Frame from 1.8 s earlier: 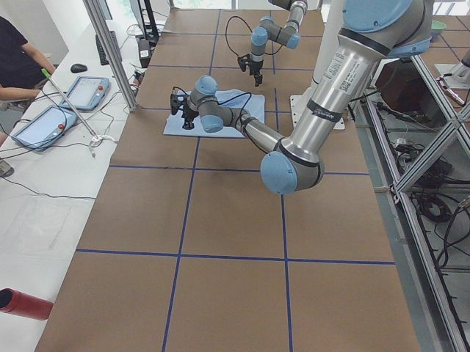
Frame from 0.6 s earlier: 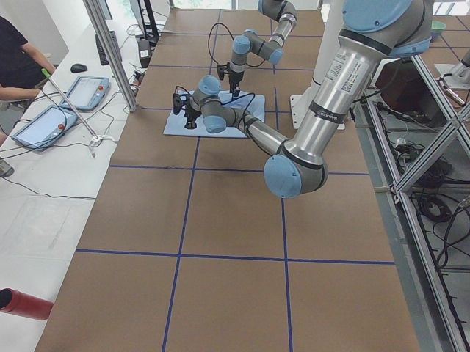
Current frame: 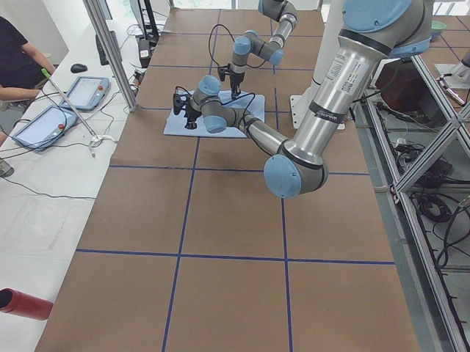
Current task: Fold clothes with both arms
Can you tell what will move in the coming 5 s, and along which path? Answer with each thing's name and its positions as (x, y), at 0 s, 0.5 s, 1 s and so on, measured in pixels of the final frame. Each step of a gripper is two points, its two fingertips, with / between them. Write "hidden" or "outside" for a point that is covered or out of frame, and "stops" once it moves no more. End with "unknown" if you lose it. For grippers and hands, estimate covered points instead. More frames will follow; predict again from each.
robot's right gripper: (234, 100)/(233, 97) (237, 98)/(237, 98) (240, 94)/(240, 94) (240, 95)/(238, 91) (247, 102)/(252, 95) (254, 101)/(261, 96) (258, 101)/(266, 96) (253, 99)/(261, 94) stops

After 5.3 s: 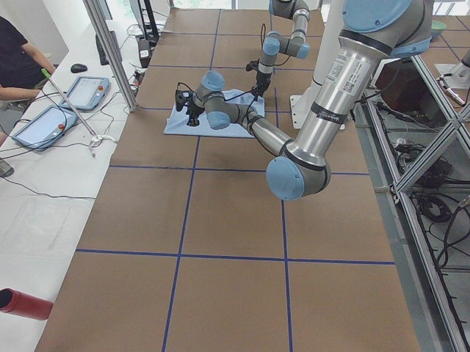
light blue shirt: (218, 114) (220, 112) (222, 111) (223, 110) (224, 110) (224, 109) (224, 109) (224, 109) (228, 108) (236, 106) (236, 108)
robot's left gripper: (189, 125)/(188, 115) (189, 125)/(188, 115) (193, 124)/(192, 114) (231, 126)/(227, 115) (264, 132)/(258, 123) (272, 132)/(267, 124) (275, 132)/(271, 127) (273, 126)/(273, 126) (278, 116)/(278, 116) (291, 93)/(291, 93) (258, 90)/(258, 90)
robot's right gripper: (256, 101)/(261, 98) (256, 99)/(257, 99) (257, 95)/(257, 95) (260, 88)/(261, 88) (261, 88)/(261, 88) (261, 88)/(261, 88) (260, 88)/(260, 87) (260, 87)/(260, 86) (261, 84)/(261, 84) (270, 72)/(271, 72) (246, 71)/(246, 71)

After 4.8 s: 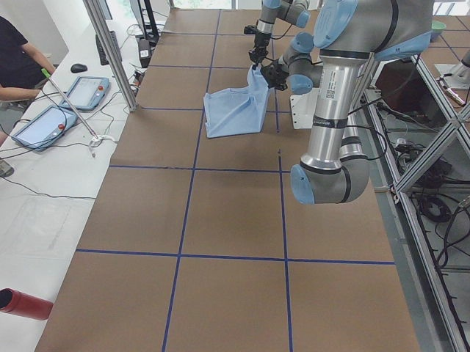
light blue shirt: (237, 107) (233, 110) (229, 112) (226, 113) stops
robot's left gripper: (270, 88)/(270, 87) (242, 99)/(242, 98) (229, 104)/(229, 104) (206, 121)/(206, 121) (188, 131)/(186, 122) (195, 124)/(194, 115) (196, 123)/(195, 113) (197, 127)/(196, 117) (193, 134)/(193, 125) (173, 170)/(178, 160) (162, 204)/(169, 193)
robot's right gripper: (255, 70)/(256, 70) (231, 74)/(232, 74) (221, 81)/(221, 81) (209, 91)/(210, 90) (194, 88)/(203, 84) (206, 89)/(213, 85) (220, 102)/(220, 102) (198, 100)/(198, 100) (189, 77)/(189, 77) (194, 47)/(194, 47) (215, 22)/(215, 22)

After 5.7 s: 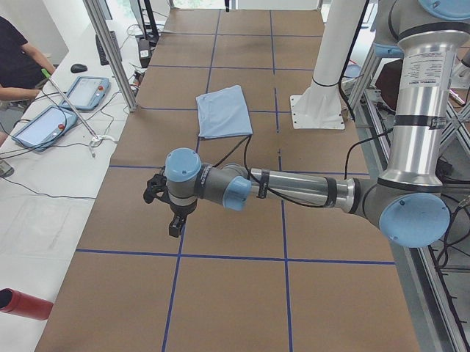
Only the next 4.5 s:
robot's left gripper: (178, 232)/(189, 209) (183, 234)/(192, 210) (192, 232)/(200, 207) (197, 232)/(206, 208) (198, 235)/(206, 210) (196, 235)/(205, 211) (194, 234)/(203, 210) stops
robot's right gripper: (229, 13)/(229, 9) (231, 13)/(232, 7) (231, 13)/(232, 6) (232, 15)/(233, 8) (236, 14)/(238, 8) stops

